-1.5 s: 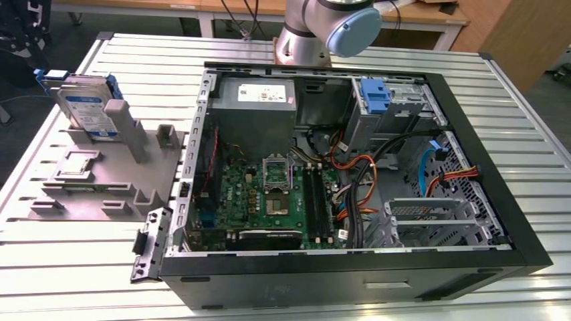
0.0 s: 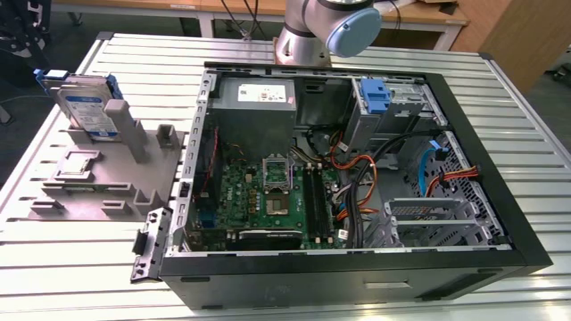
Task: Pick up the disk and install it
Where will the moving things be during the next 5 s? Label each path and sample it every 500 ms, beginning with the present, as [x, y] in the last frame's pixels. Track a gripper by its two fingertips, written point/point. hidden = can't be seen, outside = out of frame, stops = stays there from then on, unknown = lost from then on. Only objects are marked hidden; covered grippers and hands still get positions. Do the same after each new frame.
gripper: [44, 71]/[44, 71] [44, 71]/[44, 71] [46, 68]/[46, 68] [47, 69]/[47, 69] [49, 69]/[49, 69] [50, 67]/[50, 67] [50, 67]/[50, 67] [50, 67]/[50, 67] [51, 66]/[49, 69] [55, 62]/[45, 72] [57, 58]/[41, 75]

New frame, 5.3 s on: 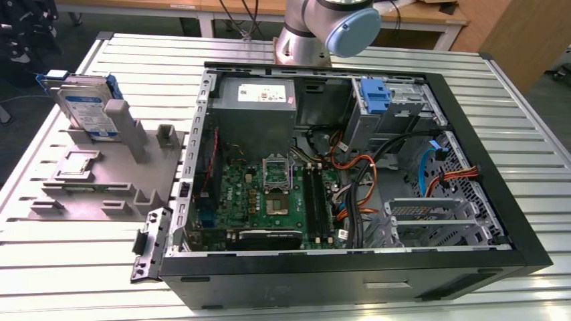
gripper: [57, 58]/[41, 75] [57, 58]/[41, 75] [58, 59]/[41, 76] [58, 60]/[42, 78] [59, 63]/[43, 81] [61, 67]/[46, 85] [62, 67]/[48, 85] [63, 67]/[49, 85] [64, 70]/[50, 88] [66, 74]/[52, 91] [67, 76]/[54, 93]

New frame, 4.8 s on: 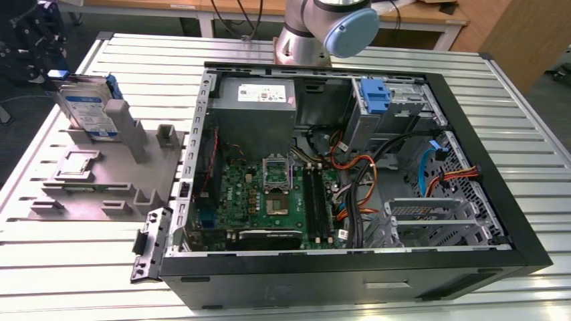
gripper: [67, 76]/[54, 93] [68, 76]/[54, 94] [69, 78]/[56, 96] [70, 81]/[57, 98] [72, 83]/[59, 101] [73, 86]/[61, 103] stops

